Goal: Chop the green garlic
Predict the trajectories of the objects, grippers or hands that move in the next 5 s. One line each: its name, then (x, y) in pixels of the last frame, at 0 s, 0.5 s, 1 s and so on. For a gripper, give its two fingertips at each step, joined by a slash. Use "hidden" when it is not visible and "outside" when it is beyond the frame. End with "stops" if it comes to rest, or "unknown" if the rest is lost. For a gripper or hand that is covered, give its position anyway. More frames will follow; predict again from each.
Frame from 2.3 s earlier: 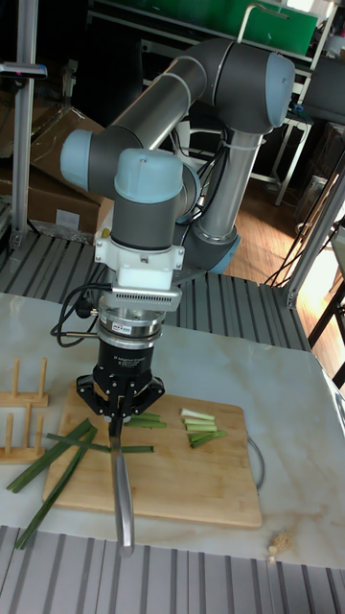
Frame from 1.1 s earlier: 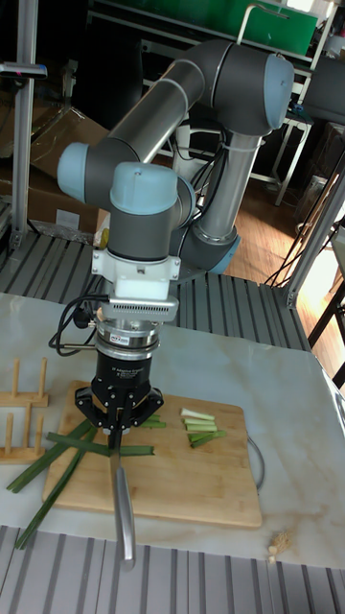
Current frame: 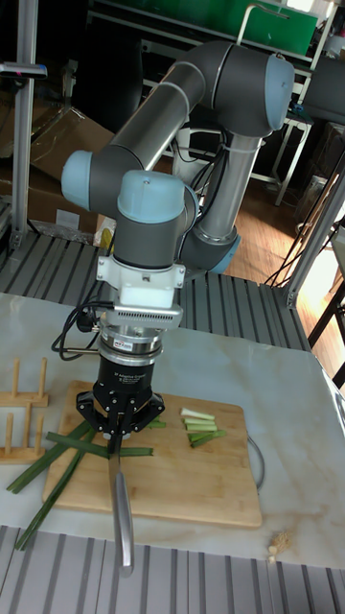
steel cleaver: (118, 490) (117, 490) (117, 489) (116, 489) (116, 487) (115, 491) (115, 496) (116, 499) (117, 505) (120, 520) (124, 521)
short green garlic leaf: (100, 449) (100, 449) (99, 449) (99, 448) (99, 447) (98, 449) (98, 452) (98, 453) (98, 457) (100, 471) (101, 472)
long narrow green garlic leaf: (57, 489) (56, 488) (55, 486) (54, 485) (53, 482) stops
black two-finger gripper: (111, 452)/(116, 453) (110, 452)/(116, 452) (110, 451)/(116, 452) (110, 450)/(115, 451) (110, 450)/(115, 450) (109, 453)/(114, 453) (108, 456)/(113, 457) (108, 459)/(114, 459) (110, 464)/(115, 464) (113, 478)/(118, 478) (115, 478)/(121, 478)

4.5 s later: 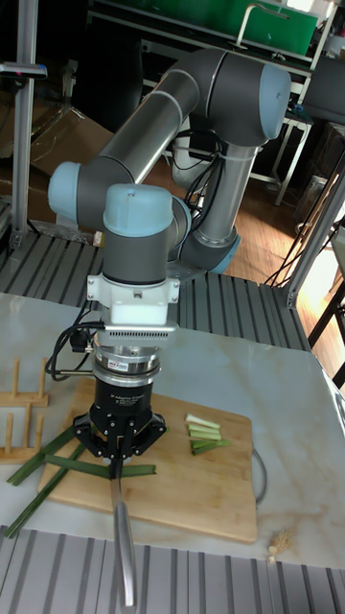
steel cleaver: (120, 520) (124, 521) (127, 526) (129, 527) (128, 520) (127, 513) (127, 511) (127, 508) (130, 512) (132, 516) (130, 519)
short green garlic leaf: (100, 471) (101, 472) (102, 474) (103, 474) (103, 470) (102, 467) stops
black two-finger gripper: (113, 478)/(118, 478) (115, 478)/(121, 478) (118, 482)/(123, 482) (119, 484)/(125, 484) (119, 478)/(124, 478) (119, 473)/(124, 473) (118, 471)/(123, 471) (118, 468)/(123, 468) (120, 471)/(125, 471) (122, 474)/(127, 474) (121, 477)/(126, 477)

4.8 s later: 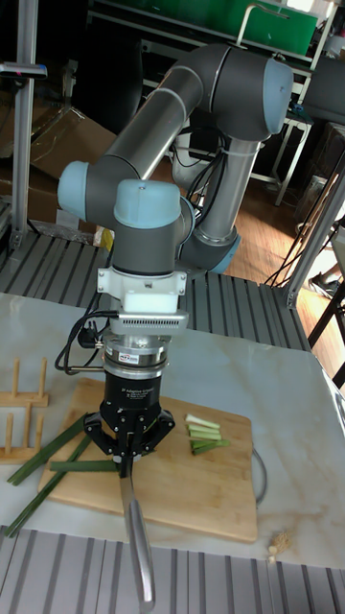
steel cleaver: (133, 518) (125, 521) (117, 523) (111, 526) (112, 529) (113, 531) (117, 532) (126, 531) (135, 530) stops
short green garlic leaf: (103, 465) (101, 466) (98, 467) (95, 468) (95, 469) (94, 469) (96, 470) (102, 470) (108, 471) stops
wooden cutting board: (154, 461) (154, 461) (154, 461) (154, 461) (154, 461) (154, 461) (155, 460) (158, 458) (162, 456) stops
wide green garlic leaf: (49, 450) (49, 450) (49, 450) (49, 450) (49, 450) (49, 450) (50, 451) (54, 454) (59, 456) stops
long narrow green garlic leaf: (53, 482) (53, 482) (53, 482) (53, 482) (53, 482) (53, 482) (55, 483) (61, 486) (67, 489) stops
black two-finger gripper: (123, 476)/(128, 476) (118, 479)/(123, 479) (112, 482)/(118, 482) (108, 485)/(113, 486) (109, 487)/(114, 488) (109, 490)/(115, 491) (112, 491)/(118, 491) (119, 490)/(124, 490) (126, 489)/(131, 489) stops

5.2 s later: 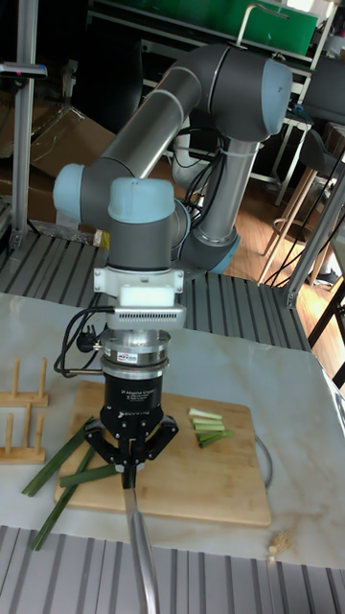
steel cleaver: (137, 529) (153, 498) (162, 481) (167, 470) (173, 458) (160, 453) (136, 451) (130, 452) (129, 453) (129, 451) (131, 449)
black two-finger gripper: (126, 487)/(132, 487) (142, 456)/(148, 457) (150, 440)/(156, 441) (152, 431)/(158, 431) (154, 421)/(160, 421) (141, 417)/(147, 417) (118, 415)/(123, 416) (112, 416)/(117, 416) (110, 416)/(116, 417) (112, 415)/(117, 416) (114, 412)/(120, 413)

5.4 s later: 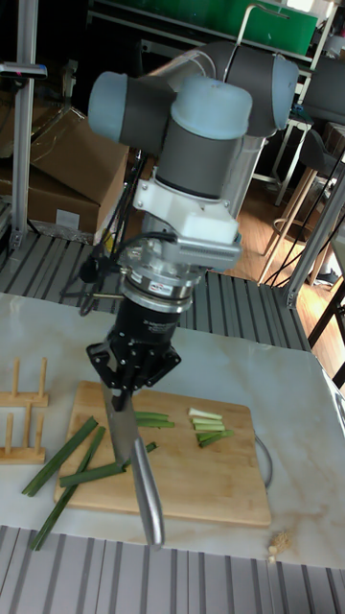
steel cleaver: (133, 447) (101, 430) (73, 416) (63, 412) (53, 409) (44, 410) (36, 411) (30, 412) (26, 417) (22, 422) (21, 427)
black two-finger gripper: (116, 410)/(122, 410) (86, 394)/(91, 395) (60, 381)/(66, 382) (53, 379)/(59, 380) (47, 376)/(52, 377) (40, 378)/(45, 379) (33, 382)/(39, 383) (28, 384)/(33, 385) (24, 389)/(30, 390) (21, 393)/(26, 394) (19, 396)/(25, 397)

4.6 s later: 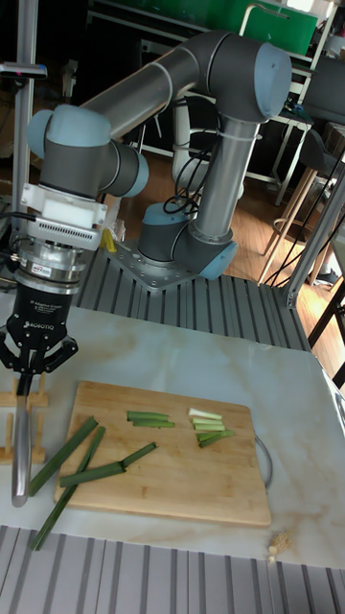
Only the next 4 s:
steel cleaver: (22, 422) (21, 428) (20, 434) (20, 438) (24, 437) (28, 437) (31, 436) stops
black two-finger gripper: (20, 394)/(25, 395) (18, 397)/(25, 398) (17, 399)/(24, 400) (19, 399)/(26, 400) (36, 384)/(42, 385) (52, 370)/(58, 371) (70, 360)/(76, 360) (93, 365)/(98, 366) (115, 371)/(121, 372)

